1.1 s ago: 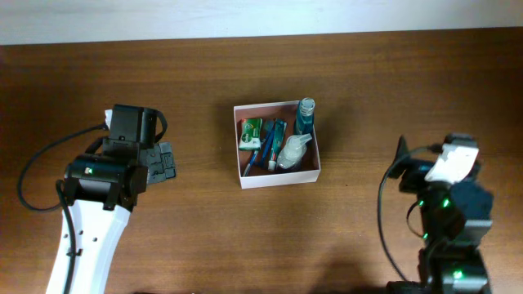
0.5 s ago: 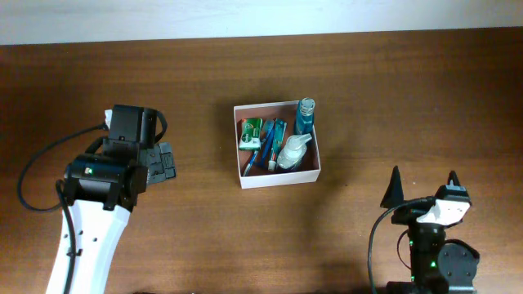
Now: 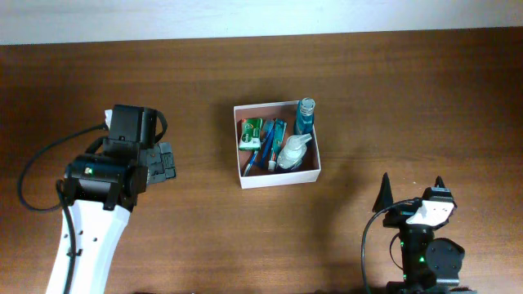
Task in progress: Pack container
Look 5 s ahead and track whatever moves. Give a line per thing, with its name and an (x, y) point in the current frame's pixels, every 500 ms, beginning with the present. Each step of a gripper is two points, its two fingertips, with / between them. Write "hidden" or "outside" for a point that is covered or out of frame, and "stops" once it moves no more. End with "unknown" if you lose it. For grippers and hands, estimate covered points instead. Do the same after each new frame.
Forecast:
robot's left gripper: (108, 171)/(157, 161) (108, 171)/(157, 161) (108, 171)/(157, 161) (108, 171)/(157, 161) (108, 171)/(157, 161) (108, 172)/(157, 162) (96, 184)/(146, 167) (115, 179)/(163, 172) (123, 183)/(170, 182) (122, 186)/(167, 183) (125, 190)/(170, 187)

